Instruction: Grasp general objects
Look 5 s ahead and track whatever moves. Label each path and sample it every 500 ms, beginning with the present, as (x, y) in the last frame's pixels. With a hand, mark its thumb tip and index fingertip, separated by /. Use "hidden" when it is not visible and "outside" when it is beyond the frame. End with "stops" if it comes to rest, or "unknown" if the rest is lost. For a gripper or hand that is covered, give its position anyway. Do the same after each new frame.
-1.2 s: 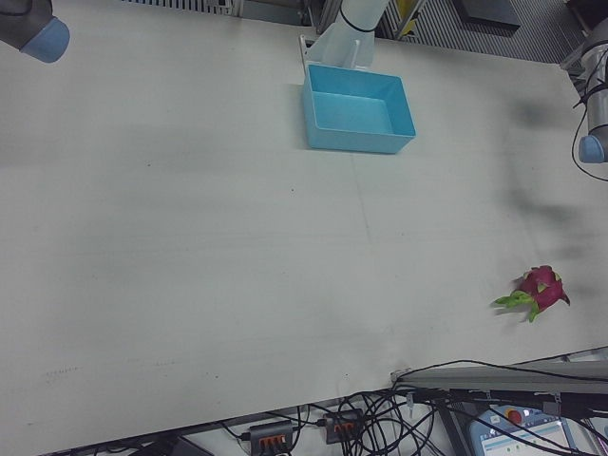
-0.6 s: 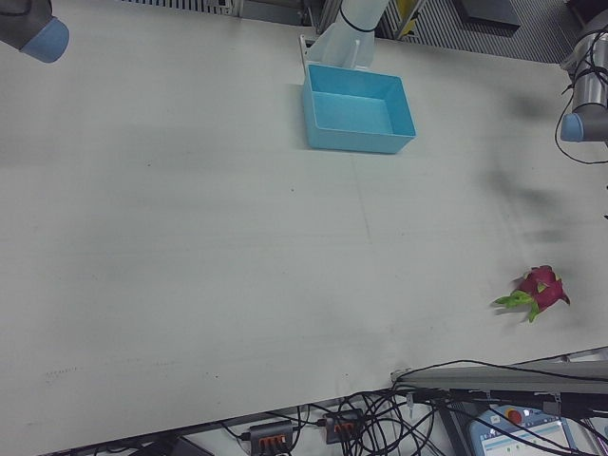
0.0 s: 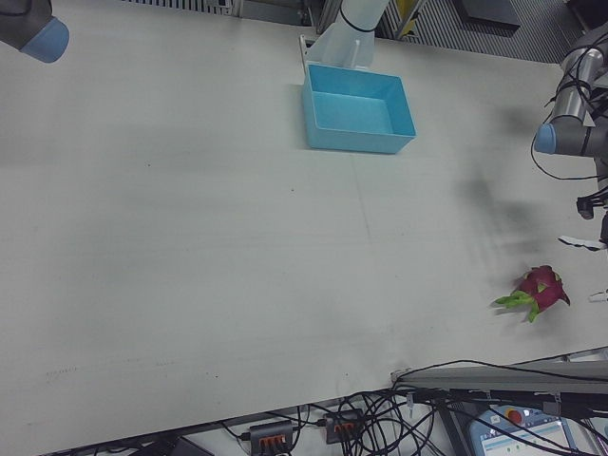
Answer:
white robot hand: (560, 238)/(590, 299) (551, 243)/(585, 303) (546, 248)/(580, 306) (547, 252)/(579, 306) (548, 256)/(578, 307) (543, 257)/(575, 306) (532, 257)/(570, 304) (528, 256)/(568, 304) (528, 258)/(565, 306) (527, 258)/(565, 304) (527, 258)/(565, 300)

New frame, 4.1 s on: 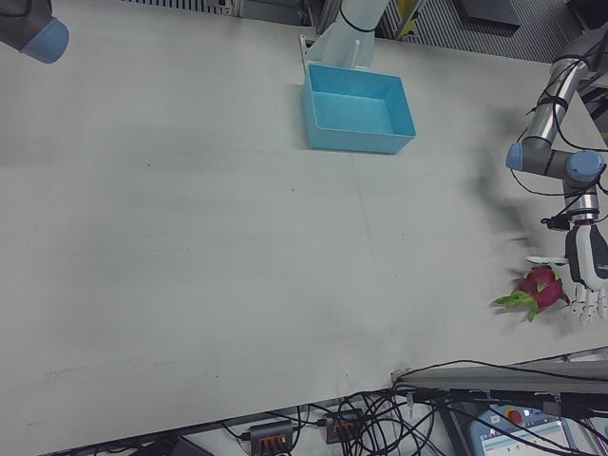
pink dragon fruit: (539, 291) (539, 287) (539, 283) (539, 277) (537, 229) (534, 181) (520, 134) (506, 88) (479, 57) (442, 40) (422, 41)
white robot hand: (528, 258)/(564, 307) (527, 258)/(565, 303) (526, 258)/(566, 299) (526, 256)/(566, 293) (536, 214)/(556, 249) (544, 172)/(546, 204) (530, 128)/(529, 157) (516, 84)/(513, 109) (489, 55)/(483, 77) (453, 39)/(441, 57) (435, 37)/(417, 57)

